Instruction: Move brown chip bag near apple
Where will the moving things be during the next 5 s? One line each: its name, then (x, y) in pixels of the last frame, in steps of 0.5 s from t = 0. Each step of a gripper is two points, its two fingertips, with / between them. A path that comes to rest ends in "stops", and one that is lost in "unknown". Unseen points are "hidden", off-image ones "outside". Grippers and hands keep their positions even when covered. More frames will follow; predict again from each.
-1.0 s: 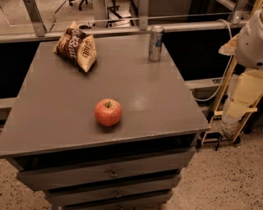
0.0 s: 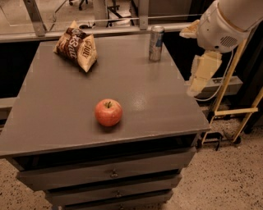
brown chip bag: (76, 47) (76, 47) (76, 47) (76, 47) (76, 47) (76, 47) (76, 48) (76, 48) (78, 46) (83, 41) (88, 36)
robot gripper: (190, 94)/(180, 34) (159, 74)/(148, 18) (130, 59)/(122, 7) (107, 56)/(106, 13) (88, 58)/(93, 24) (76, 63)/(85, 30) (72, 66)/(82, 37) (77, 63)/(82, 47) (82, 55)/(86, 46) (91, 50)/(95, 40) (101, 45)/(103, 35)

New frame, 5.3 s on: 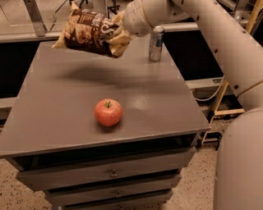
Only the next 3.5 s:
brown chip bag: (91, 33) (98, 47) (99, 60) (98, 76) (98, 88) stops
robot gripper: (107, 41)/(109, 31) (116, 56)/(116, 43) (119, 66)/(118, 53) (120, 77)/(116, 63) (122, 92)/(108, 68) (134, 99)/(100, 54) (148, 104)/(109, 44) (164, 110)/(133, 36)

